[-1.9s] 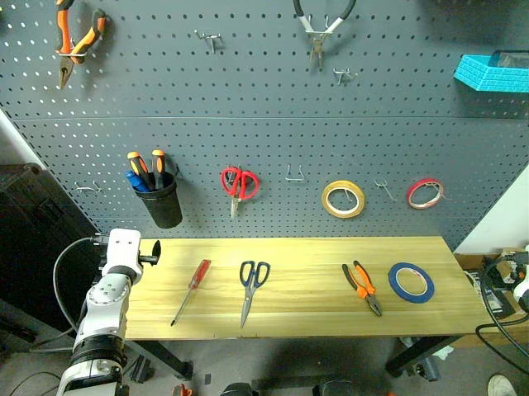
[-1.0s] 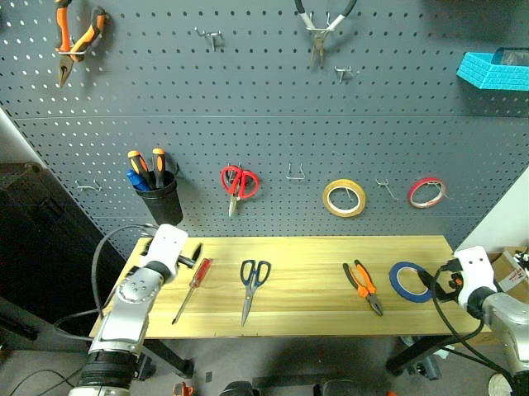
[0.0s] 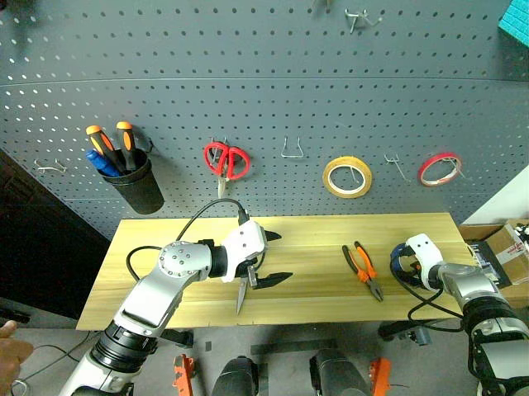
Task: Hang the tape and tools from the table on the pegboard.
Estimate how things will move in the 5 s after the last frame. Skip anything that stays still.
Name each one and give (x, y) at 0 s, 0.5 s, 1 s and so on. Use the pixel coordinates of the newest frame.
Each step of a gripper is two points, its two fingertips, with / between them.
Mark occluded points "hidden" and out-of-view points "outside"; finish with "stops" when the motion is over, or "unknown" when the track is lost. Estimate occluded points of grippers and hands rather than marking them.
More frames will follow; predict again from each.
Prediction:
blue tape roll: (411, 263) (417, 264) (434, 228) (411, 181) (389, 176) (384, 177) (381, 177) (378, 177) (383, 179) (388, 178) (388, 178)
orange and black pliers: (364, 271) (366, 272) (362, 269) (359, 267) (357, 266) (357, 266) (355, 266) (347, 260) (315, 193) (289, 91) (275, 91)
left gripper: (282, 237)/(293, 274) (284, 238)/(295, 275) (300, 223)/(313, 260) (298, 201)/(317, 235) (262, 207)/(278, 239) (256, 212)/(269, 245) (258, 217)/(271, 250) (250, 221)/(264, 253) (213, 209)/(238, 231) (217, 199)/(243, 222) (228, 189)/(255, 214)
right gripper: (398, 271)/(413, 263) (408, 276)/(416, 271) (422, 249)/(429, 246) (402, 201)/(409, 198) (362, 226)/(396, 223) (342, 256)/(372, 252) (343, 263)/(363, 259) (336, 259)/(353, 254) (297, 192)/(325, 183) (269, 95)/(304, 85) (256, 94)/(290, 83)

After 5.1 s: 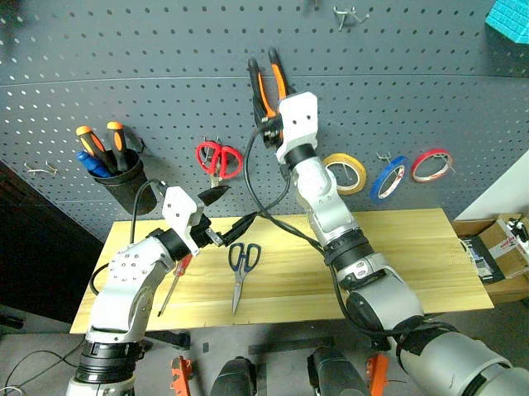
orange and black pliers: (273, 96) (278, 117) (285, 128) (290, 138) (288, 138) (290, 139) (286, 139) (297, 139) stops
blue-handled scissors: (241, 275) (242, 274) (242, 274) (242, 274) (241, 275) (241, 276) (238, 270) (223, 233) (223, 177) (224, 174) (224, 172)
left gripper: (231, 186)/(257, 212) (226, 210)/(253, 231) (219, 241)/(249, 254) (225, 266)/(254, 275) (226, 274)/(252, 280) (233, 276)/(245, 278) (231, 276)/(238, 278) (212, 243)/(220, 246) (214, 193)/(222, 199) (198, 216)/(216, 221) (182, 238)/(209, 244)
right gripper: (254, 98)/(287, 87) (268, 150)/(299, 135) (284, 200)/(314, 182) (291, 247)/(317, 227) (293, 257)/(317, 235) (294, 283)/(314, 253) (303, 287)/(317, 247) (310, 285)/(321, 240) (315, 280)/(324, 236) (304, 271)/(318, 233) (293, 263)/(312, 229)

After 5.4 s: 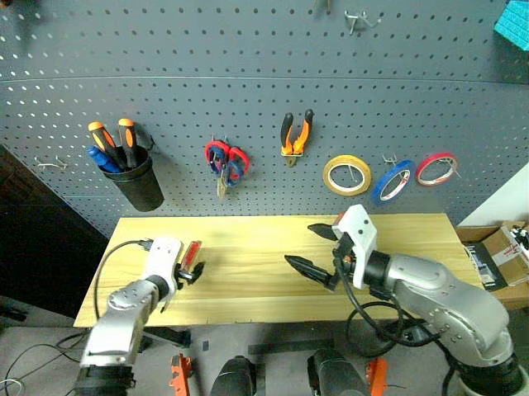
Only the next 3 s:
blue tape roll: (393, 182) (390, 180) (388, 179) (397, 181) (397, 180) (401, 181) (404, 185)
red-handled screwdriver: (182, 274) (181, 278) (180, 283) (175, 203) (109, 107) (112, 114) (150, 151)
left gripper: (169, 257)/(204, 262) (168, 259)/(195, 262) (175, 263)/(193, 266) (171, 189)/(187, 192) (99, 94)/(120, 95) (84, 85)/(116, 84) (113, 95)/(166, 101)
right gripper: (284, 256)/(308, 227) (275, 254)/(299, 225) (269, 252)/(292, 220) (266, 226)/(287, 183) (273, 207)/(293, 160) (276, 202)/(297, 156) (292, 208)/(313, 164)

